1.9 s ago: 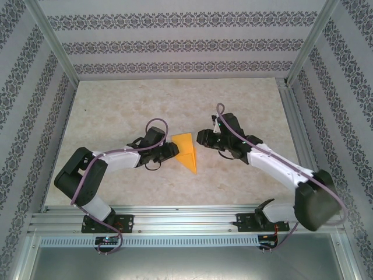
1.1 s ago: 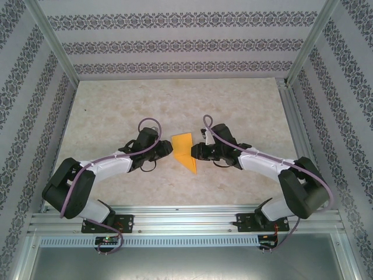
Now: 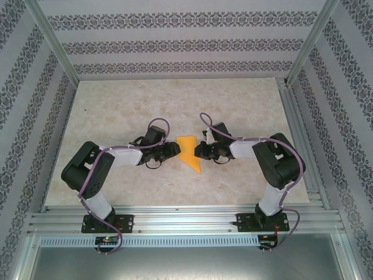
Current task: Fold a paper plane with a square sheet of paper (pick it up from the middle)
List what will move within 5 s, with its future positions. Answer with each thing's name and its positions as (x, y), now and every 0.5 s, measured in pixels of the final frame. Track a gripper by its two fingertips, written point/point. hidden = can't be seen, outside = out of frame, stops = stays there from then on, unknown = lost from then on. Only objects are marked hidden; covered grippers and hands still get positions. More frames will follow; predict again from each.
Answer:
orange folded paper: (189, 152) (189, 152) (190, 150) (191, 149) (190, 150) (190, 151) (189, 152) (188, 153) (190, 151) (193, 150) (196, 149)
robot's left gripper: (172, 155)/(179, 151) (176, 155)/(183, 151) (182, 154)/(184, 153) (183, 151)/(184, 151) (184, 151)/(184, 151) (184, 151)/(185, 151) (184, 152)/(185, 151) (179, 150)/(186, 145) (182, 146)/(187, 143) (191, 149)/(195, 147) (193, 147)/(197, 144)
robot's right gripper: (194, 155)/(195, 155) (194, 154)/(195, 155) (194, 154)/(195, 154) (191, 152)/(196, 152) (187, 164)/(193, 161) (187, 161)/(193, 157) (188, 159)/(190, 158) (189, 162)/(189, 162) (193, 157)/(194, 157) (195, 154)/(196, 154) (195, 154)/(196, 154)

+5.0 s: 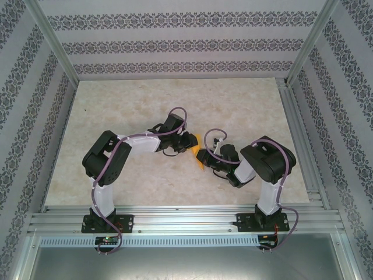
orange folded paper: (196, 149) (198, 149) (199, 150) (201, 150) (201, 150) (202, 149) (203, 148) (204, 147) (204, 147) (203, 148) (202, 149)
robot's left gripper: (193, 147)/(197, 144) (194, 149)/(197, 147) (195, 147)/(198, 145) (196, 147)/(199, 146) (196, 147)/(200, 145) (197, 147)/(201, 145) (200, 145)/(205, 142) (202, 140)/(207, 137) (205, 145)/(210, 142) (206, 140)/(210, 138) (205, 144)/(209, 142)
robot's right gripper: (195, 154)/(196, 154) (195, 154)/(196, 155) (198, 158)/(202, 159) (202, 161)/(206, 162) (204, 160)/(206, 161) (207, 162)/(207, 162) (207, 162)/(207, 162) (208, 160)/(208, 160) (207, 159)/(207, 159) (204, 159)/(204, 159) (203, 161)/(203, 161)

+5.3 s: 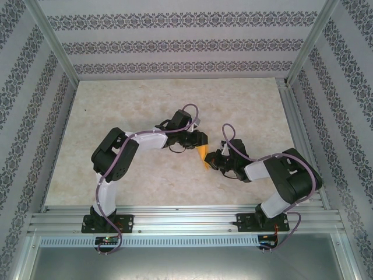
robot's right gripper: (203, 160)/(203, 160) (203, 158)/(206, 160) (205, 159)/(210, 161) (206, 158)/(210, 160) (205, 153)/(210, 155) (206, 155)/(211, 156) (206, 155)/(211, 157) (206, 153)/(210, 155) (208, 155)/(210, 155) (210, 155)/(210, 155) (208, 159)/(208, 159)

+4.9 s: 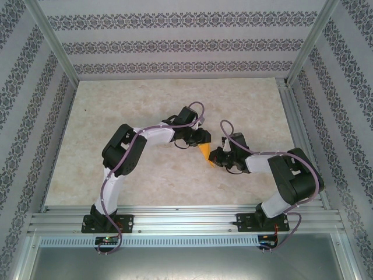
robot's right gripper: (208, 158)/(208, 158) (207, 160)/(207, 160) (207, 155)/(211, 157) (205, 156)/(211, 158) (206, 156)/(210, 158) (206, 156)/(209, 157) (204, 154)/(209, 156) (204, 158)/(209, 160) (206, 159)/(209, 160) (206, 158)/(209, 159) (205, 151)/(209, 153)

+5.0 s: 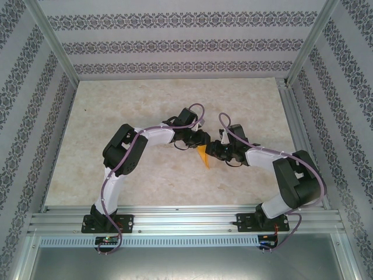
robot's left gripper: (206, 145)/(210, 144) (206, 145)/(210, 143) (206, 140)/(212, 139) (204, 140)/(208, 139) (204, 144)/(208, 143) (205, 143)/(209, 142) (200, 139)/(205, 137) (196, 145)/(200, 143) (203, 144)/(207, 143) stops
robot's right gripper: (205, 151)/(209, 153) (203, 153)/(204, 154) (206, 154)/(206, 154) (206, 151)/(206, 151) (206, 151)/(207, 152) (204, 153)/(205, 154) (201, 156)/(201, 156) (201, 160)/(201, 160) (205, 161)/(205, 161) (205, 159)/(206, 160) (207, 154)/(212, 156)

